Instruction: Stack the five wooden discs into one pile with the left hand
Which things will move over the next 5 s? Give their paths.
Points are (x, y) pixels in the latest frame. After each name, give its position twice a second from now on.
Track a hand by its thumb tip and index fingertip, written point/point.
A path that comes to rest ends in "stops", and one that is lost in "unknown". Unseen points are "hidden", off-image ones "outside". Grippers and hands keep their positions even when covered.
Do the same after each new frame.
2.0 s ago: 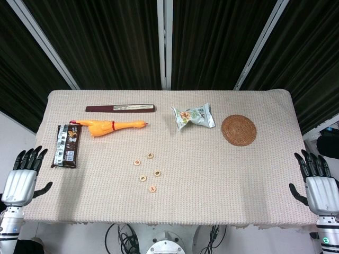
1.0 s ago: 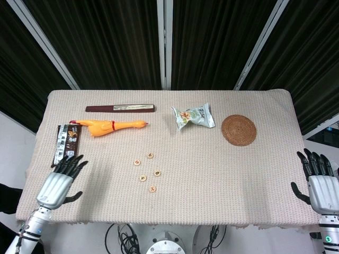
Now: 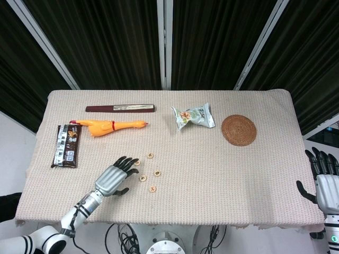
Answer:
wooden disc with dark character: (143, 178) (143, 178) (143, 178) (143, 179) (142, 179) (136, 166) (137, 162) (137, 162) (137, 162) (137, 162) hidden
left robot hand: (128, 189)/(138, 173) (137, 186)/(145, 174) (139, 185)/(145, 174) (140, 183)/(144, 175) (140, 183)/(143, 175) (135, 170)/(137, 162) (136, 166)/(138, 158) (135, 166)/(138, 158) (136, 166)/(139, 157) (140, 169)/(145, 159) (152, 178)/(158, 167)
right robot hand: (298, 181)/(306, 150) (301, 181)/(311, 150) (303, 181)/(313, 150) (304, 180)/(314, 150) (304, 180)/(313, 150) (304, 180)/(314, 150) (305, 180)/(315, 149) (305, 180)/(315, 149) (305, 180)/(316, 149) stops

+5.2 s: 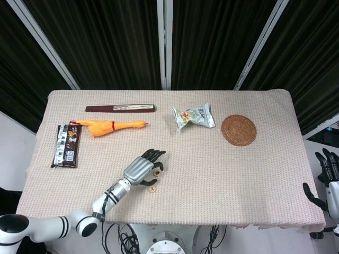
wooden disc with dark character: (157, 173) (157, 173) (157, 174) (156, 173) (148, 167) (140, 162) (139, 162) (138, 162) (138, 161) (138, 161) hidden
left robot hand: (156, 180)/(162, 170) (155, 178)/(160, 169) (154, 178)/(158, 170) (154, 177)/(156, 170) (146, 171)/(148, 163) (138, 166)/(139, 158) (136, 166)/(138, 158) (136, 166)/(137, 158) (136, 166)/(140, 155) (141, 166)/(146, 152) (149, 162)/(154, 149)

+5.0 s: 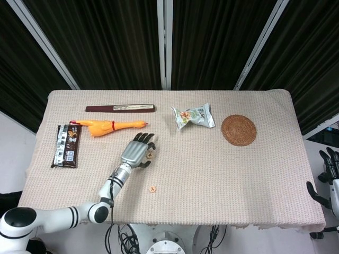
wooden disc with dark character: (150, 156) (150, 156) (150, 156) (149, 156) (149, 157) (143, 157) (136, 159) stops
left robot hand: (150, 162)/(155, 149) (148, 161)/(152, 150) (149, 161)/(152, 152) (150, 160)/(151, 153) (149, 160)/(151, 153) (144, 161)/(145, 154) (136, 163)/(137, 156) (137, 164)/(138, 157) (138, 165)/(139, 156) (136, 165)/(139, 153) (134, 165)/(138, 153)
right robot hand: (308, 182)/(320, 151) (309, 182)/(321, 151) (308, 182)/(320, 151) (308, 182)/(320, 151) (307, 182)/(319, 151) (305, 183)/(316, 151) stops

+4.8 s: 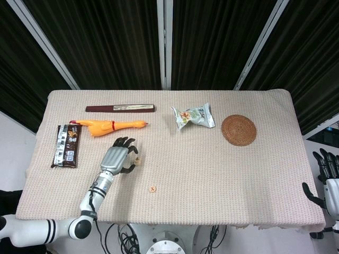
left robot hand: (134, 165)/(137, 153) (134, 165)/(139, 153) (134, 165)/(138, 155) (135, 166)/(139, 155) (137, 171)/(143, 150) (140, 188)/(145, 172) (145, 195)/(151, 182) (150, 195)/(155, 183) (151, 193)/(154, 184) (151, 193)/(153, 185) (148, 190)/(150, 182)
right robot hand: (304, 183)/(314, 152) (304, 183)/(314, 152) (304, 183)/(314, 152) (304, 183)/(314, 152) (305, 183)/(315, 152) (305, 183)/(316, 153) (309, 184)/(322, 153) (313, 184)/(328, 152) stops

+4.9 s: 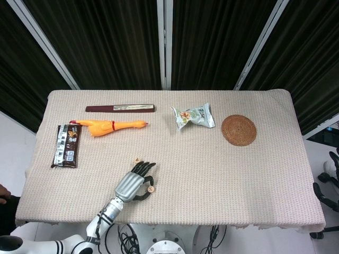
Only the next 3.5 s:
wooden disc with red character: (151, 189) (143, 176) (141, 165) (140, 160) (138, 160) stops
left robot hand: (149, 193)/(152, 185) (142, 180)/(144, 172) (140, 170)/(142, 161) (139, 164)/(141, 156) (138, 164)/(139, 156) (137, 164)/(138, 157) stops
right robot hand: (315, 183)/(331, 152) (311, 183)/(324, 152) (309, 183)/(322, 152) stops

